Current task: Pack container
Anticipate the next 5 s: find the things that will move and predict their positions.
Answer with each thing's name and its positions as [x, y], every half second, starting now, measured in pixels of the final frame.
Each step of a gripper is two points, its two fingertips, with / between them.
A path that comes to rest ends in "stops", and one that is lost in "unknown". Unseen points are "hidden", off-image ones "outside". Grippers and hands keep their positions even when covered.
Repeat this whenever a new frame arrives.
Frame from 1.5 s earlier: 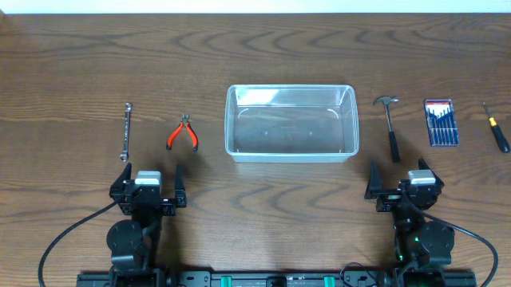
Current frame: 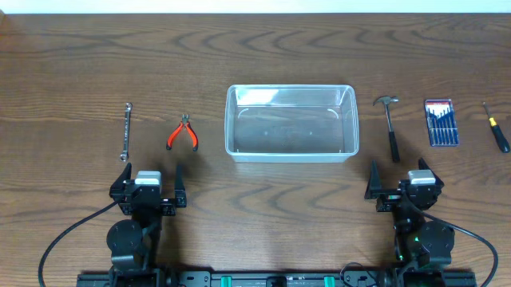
robot's right gripper: [373, 162]/[417, 159] [373, 162]/[417, 159] [371, 160]/[411, 160] [390, 160]/[434, 163] [402, 121]/[455, 126] [413, 96]/[459, 93] [506, 106]/outside [494, 126]/outside [506, 116]/outside outside [505, 113]/outside

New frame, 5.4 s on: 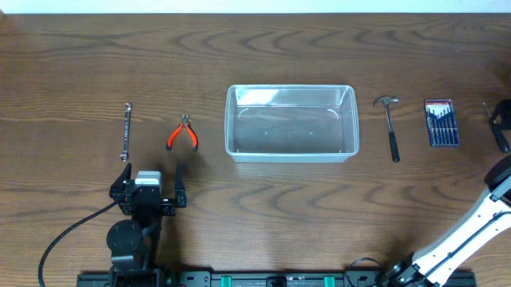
black and yellow screwdriver: [497, 130] [497, 130] [497, 130] [497, 130] [497, 130] [497, 130] [497, 130] [496, 130] [496, 128] [495, 127] [494, 113]
robot's right gripper: [496, 122]/outside [498, 124]/outside [481, 133]/outside [480, 138]/outside [487, 139]/outside [481, 134]/outside [486, 133]/outside [492, 134]/[509, 132] [496, 134]/[505, 133] [497, 132]/[502, 131] [496, 126]/[500, 126]

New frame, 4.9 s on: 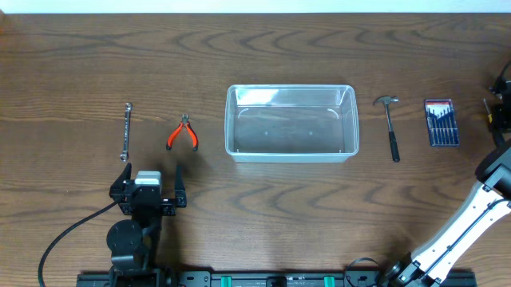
black and yellow screwdriver: [494, 126] [492, 61] [354, 41] [327, 71] [299, 102] [295, 119] [294, 132] [293, 136] stops
robot's right gripper: [497, 129]/[501, 129] [490, 59]/[494, 58] [345, 51]/[347, 46] [296, 95]/[297, 91] [294, 107]/[295, 103] [296, 126]/[296, 122] [298, 137]/[298, 134] [297, 142]/[299, 130] [294, 137]/[300, 105] [318, 63]/[345, 27] [397, 52]/[443, 41]

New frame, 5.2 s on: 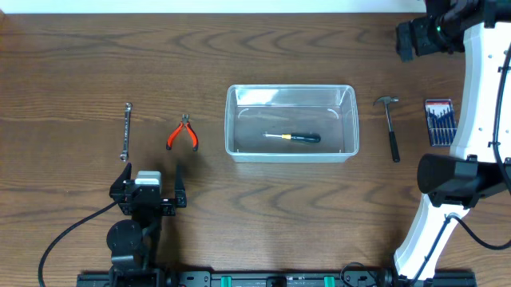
robot's right gripper: [398, 50]/[444, 40] [388, 88]/[430, 87] [379, 96]/[417, 97] [389, 104]/[427, 108] [384, 99]/[420, 102] [379, 110]/[414, 112] [374, 109]/[407, 109] [375, 109]/[403, 108] [374, 111]/[401, 110] [381, 111]/[394, 111] [385, 111]/[390, 111]

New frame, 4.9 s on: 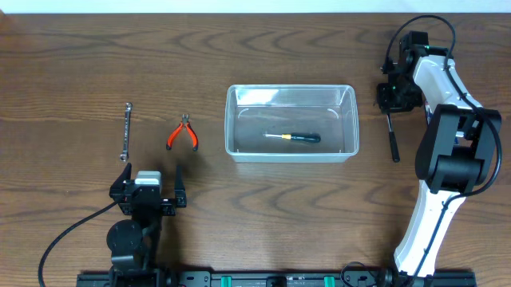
small claw hammer: [390, 128] [390, 128] [386, 109] [382, 90] [356, 81] [310, 99] [295, 112] [295, 123] [295, 131] [295, 138] [294, 141]
robot's right gripper: [384, 111]/[391, 111] [387, 111]/[388, 111] [388, 113]/[389, 113] [395, 71]/[396, 70] [336, 62]/[336, 61] [286, 87]/[286, 86] [272, 104]/[273, 103] [273, 114]/[273, 113] [272, 123]/[273, 122] [275, 133]/[275, 132] [274, 133]/[274, 132]

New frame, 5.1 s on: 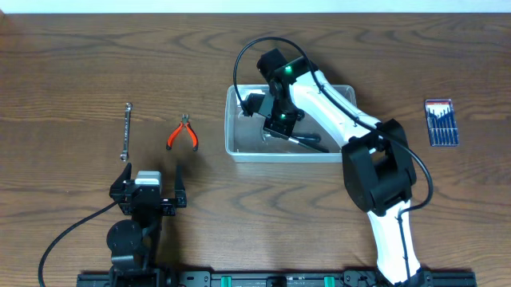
robot's right gripper: [274, 135]/[274, 134] [272, 142]/[276, 133] [264, 110]/[282, 80] [391, 55]/[436, 43] [436, 84]/[479, 83] [440, 100]/[480, 102] [424, 115]/[460, 118] stops

